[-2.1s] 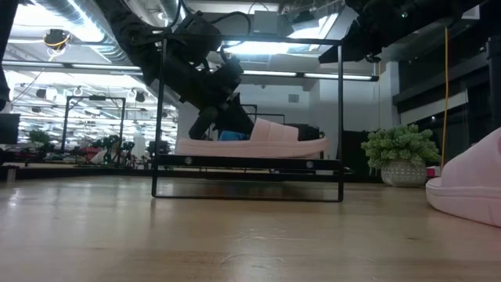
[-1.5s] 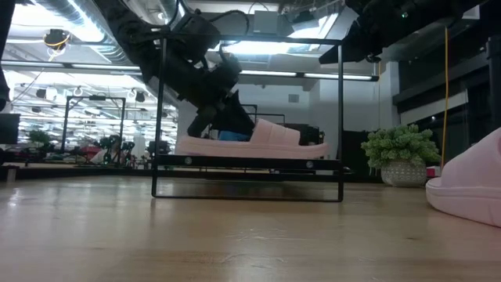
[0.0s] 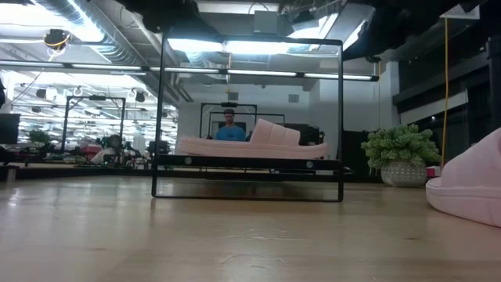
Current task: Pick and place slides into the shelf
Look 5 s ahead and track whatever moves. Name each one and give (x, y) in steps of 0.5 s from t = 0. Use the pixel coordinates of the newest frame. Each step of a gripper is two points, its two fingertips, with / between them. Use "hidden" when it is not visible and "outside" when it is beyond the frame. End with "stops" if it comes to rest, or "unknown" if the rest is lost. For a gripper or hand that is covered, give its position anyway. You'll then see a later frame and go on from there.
robot's left gripper: (223, 41)/(222, 42) (220, 21)/(220, 21) outside (218, 20)/(218, 20) (205, 3)/(205, 3) (203, 4)/(203, 4) stops
robot's right gripper: (342, 60)/(341, 61) (357, 63)/(357, 63) (388, 89)/(388, 90) (428, 104)/(427, 104) (453, 105)/(451, 107) (468, 87)/(460, 103) (497, 103)/(482, 128) outside outside/(491, 162) outside/(495, 162) outside

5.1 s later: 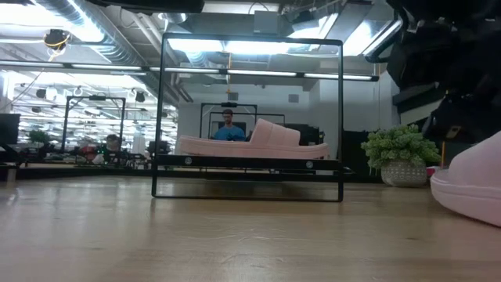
pink slide sandal: (480, 181) (480, 183) (484, 179) (486, 178) (486, 189) (485, 192) (488, 193) (490, 194) (483, 173) (470, 139) (448, 128)
robot's right gripper: outside outside outside outside outside outside outside outside outside (479, 90)/(479, 90) (451, 41)/(451, 41)

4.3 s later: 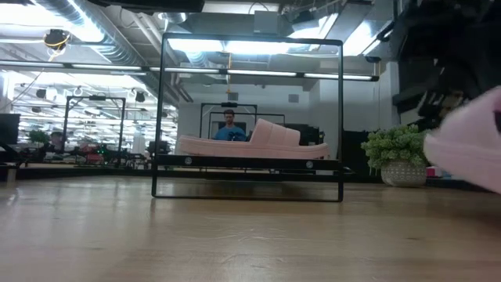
pink slide sandal: (253, 144) (253, 144) (253, 144) (253, 144) (251, 144) (245, 144) stops
pink slide sandal: (476, 143) (462, 133) (427, 120) (398, 100) (370, 75) (336, 48) (297, 12) (262, 6) hidden (196, 6) (188, 4)
black metal shoe rack: (248, 121) (248, 121) (248, 121) (248, 121) (243, 122) (230, 122) (225, 122) stops
robot's left gripper: (202, 7)/(202, 7) (202, 7)/(202, 7) outside outside outside outside outside outside outside outside outside
robot's right gripper: outside (461, 57)/(461, 57) (442, 25)/(442, 25) (434, 11)/(434, 11) (400, 2)/(400, 2) outside outside outside outside outside outside

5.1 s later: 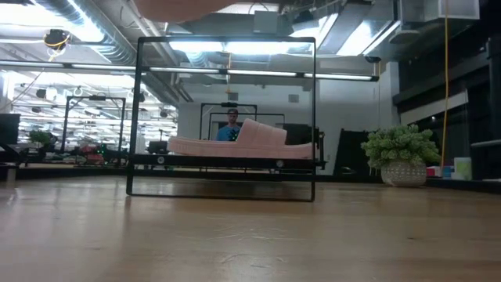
pink slide sandal: (186, 4) (171, 2) hidden hidden hidden hidden (200, 5) (204, 36) (207, 47) (211, 60) (219, 79)
robot's left gripper: outside outside outside outside outside outside outside (219, 9)/(219, 9) (222, 23)/(222, 23) (225, 34)/(225, 34) (233, 50)/(233, 50)
robot's right gripper: outside outside outside outside outside (313, 13)/(313, 13) (326, 27)/(326, 27) (326, 32)/(326, 32) (331, 20)/(330, 21) (332, 17)/(332, 17) (326, 35)/(325, 35)

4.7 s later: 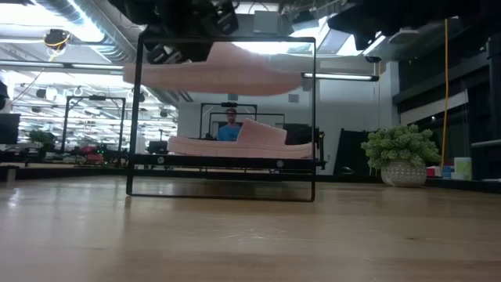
pink slide sandal: (215, 73) (221, 83) (227, 92) (233, 102) (238, 102) (243, 114) (245, 129) (248, 137) stops
black metal shoe rack: (225, 122) (225, 122) (225, 122) (225, 122) (229, 122) (233, 121) (233, 121) (238, 121) (241, 121) stops
robot's left gripper: (229, 46)/(228, 46) (235, 50)/(235, 50) (245, 69)/(245, 69) (248, 73)/(248, 73) (261, 73)/(261, 73) (263, 80)/(263, 80) (267, 99)/(267, 99) (266, 110)/(266, 110) (266, 114)/(264, 116) (271, 119)/(263, 124) (272, 123)/(263, 128)
robot's right gripper: (330, 24)/(329, 24) (325, 36)/(324, 36) (324, 32)/(323, 32) (323, 31)/(323, 31) (325, 41)/(325, 41) stops

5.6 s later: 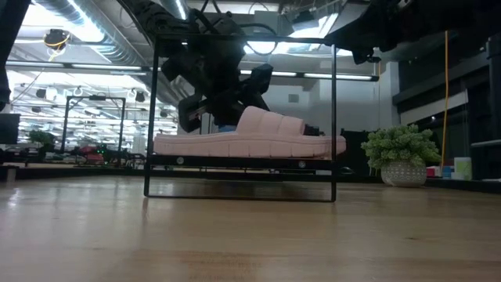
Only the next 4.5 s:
robot's left gripper: (273, 123)/(264, 128) (264, 127)/(255, 132) (257, 121)/(248, 126) (251, 107)/(243, 112) (231, 54)/(225, 58) (202, 43)/(202, 43) (178, 47)/(178, 47) (163, 53)/(163, 53) (156, 57)/(156, 57) (139, 43)/(139, 43)
robot's right gripper: (325, 42)/(325, 43) (325, 43)/(325, 43) (325, 43)/(325, 44) (325, 44)/(325, 44) (326, 41)/(325, 41) (345, 25)/(345, 26) (367, 22)/(367, 22) (371, 25)/(370, 26) (364, 30)/(363, 30) (367, 23)/(367, 23)

